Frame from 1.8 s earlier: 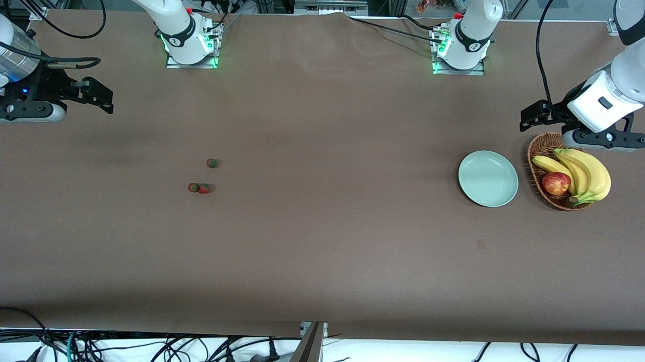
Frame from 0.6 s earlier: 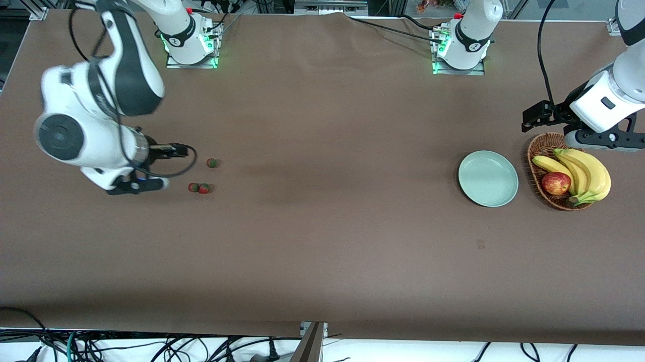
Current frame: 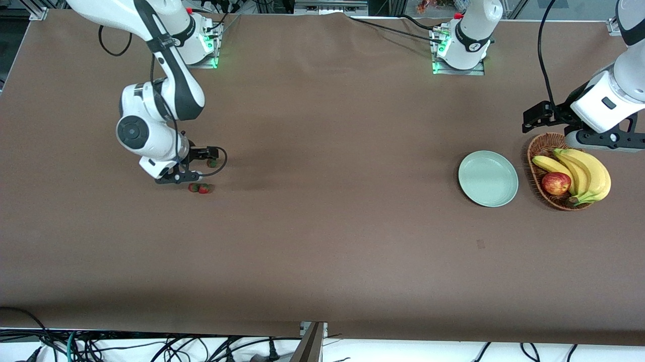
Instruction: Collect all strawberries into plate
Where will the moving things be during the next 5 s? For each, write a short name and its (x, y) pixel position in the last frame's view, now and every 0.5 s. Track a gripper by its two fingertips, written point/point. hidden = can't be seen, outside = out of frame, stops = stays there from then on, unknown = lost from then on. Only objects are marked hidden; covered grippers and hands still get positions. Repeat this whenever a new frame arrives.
red strawberry: (212, 163) hidden hidden hidden hidden hidden hidden (385, 161) (385, 161) (385, 161) hidden
robot's left gripper: (524, 129)/(562, 132) (524, 129)/(562, 132) (524, 129)/(562, 132) (524, 129)/(562, 132) (524, 129)/(562, 132) (523, 130)/(561, 133) (514, 141)/(551, 143) (499, 151)/(533, 154) (424, 158)/(454, 157) (390, 172)/(415, 165) (378, 169)/(401, 160)
robot's right gripper: (187, 160)/(213, 158) (196, 163)/(220, 161) (205, 165)/(221, 164) (210, 166)/(219, 165) (268, 174)/(277, 173) (356, 166)/(364, 168) (370, 160)/(389, 165) (316, 169)/(342, 177) (239, 182)/(268, 184) (195, 184)/(222, 183) (199, 182)/(218, 182)

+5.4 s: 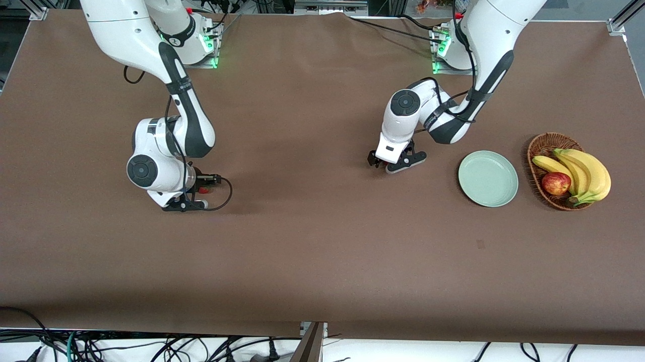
robot's left gripper: (376, 165)/(399, 156) (383, 163)/(391, 159) (392, 170)/(399, 167) (440, 178)/(448, 175) (490, 177)/(499, 176) (496, 177)/(504, 177) (492, 179)/(505, 179) (494, 182)/(522, 184) (487, 172)/(517, 177) (489, 165)/(520, 170) (489, 164)/(520, 168)
robot's right gripper: (197, 183)/(216, 182) (191, 187)/(208, 186) (200, 187)/(215, 187) (204, 188)/(217, 188) (211, 190)/(223, 190) (203, 190)/(220, 189) (198, 189)/(215, 191) (200, 189)/(216, 191) (203, 189)/(216, 191) (206, 192)/(215, 193) (230, 189)/(240, 191)

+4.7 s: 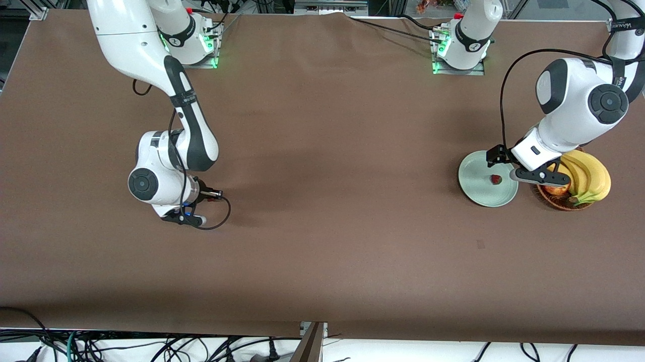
red strawberry: hidden hidden (329, 175) (369, 165) (376, 193) (373, 205) (373, 205) hidden hidden hidden hidden
robot's left gripper: (489, 165)/(520, 169) (490, 164)/(520, 168) (489, 164)/(519, 168) (489, 164)/(519, 167) (486, 163)/(516, 167) (431, 168)/(459, 169) (371, 181)/(399, 178) (357, 193)/(384, 188) (361, 198)/(386, 194) (357, 204)/(382, 199) (362, 205)/(378, 202)
robot's right gripper: (208, 193)/(217, 195) (252, 183)/(262, 186) (327, 171)/(336, 175) (371, 162)/(378, 166) (358, 163)/(375, 176) (268, 179)/(292, 187) (191, 194)/(217, 193) (178, 198)/(202, 194) (186, 187)/(206, 184) (186, 188)/(204, 185) (190, 188)/(201, 186)

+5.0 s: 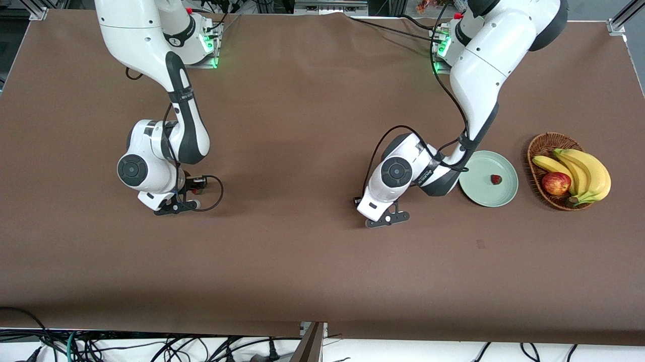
red strawberry: (197, 188) (197, 190) (230, 187) (284, 181) (344, 176) (376, 174) (386, 172) (383, 171) (381, 170) hidden hidden
robot's left gripper: (362, 206)/(379, 202) (371, 208)/(380, 206) (406, 196)/(416, 194) (447, 182)/(458, 181) (491, 173)/(501, 174) (479, 169)/(489, 170) (475, 172)/(499, 173) (442, 170)/(470, 170) (377, 160)/(403, 159) (372, 171)/(398, 168) (368, 171)/(393, 169)
robot's right gripper: (190, 188)/(201, 186) (192, 188)/(200, 187) (215, 186)/(224, 185) (280, 173)/(289, 175) (349, 175)/(357, 178) (376, 167)/(388, 173) (350, 174)/(370, 188) (284, 165)/(313, 174) (196, 144)/(230, 145) (119, 117)/(156, 118) (81, 111)/(120, 114)

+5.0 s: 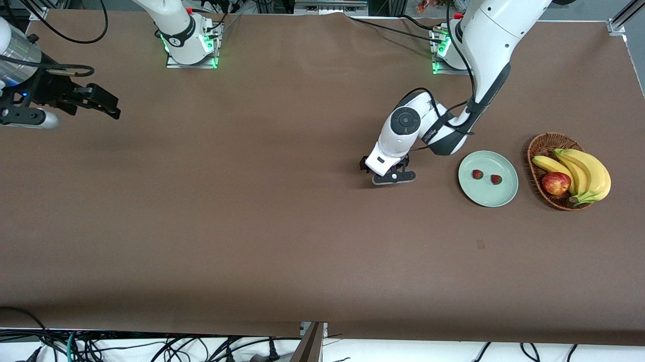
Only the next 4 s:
robot's left gripper: (368, 171)/(393, 168) (370, 171)/(384, 169) (380, 177)/(388, 175) (432, 181)/(442, 180) (486, 179)/(495, 179) (481, 180)/(493, 182) (490, 181)/(518, 184) (513, 151)/(545, 156) (522, 129)/(558, 135)
robot's right gripper: (78, 112)/(118, 115) (58, 115)/(98, 118) (58, 117)/(99, 121) (58, 119)/(99, 123) (63, 119)/(104, 122) (73, 119)/(114, 120) (84, 120)/(126, 119) stops

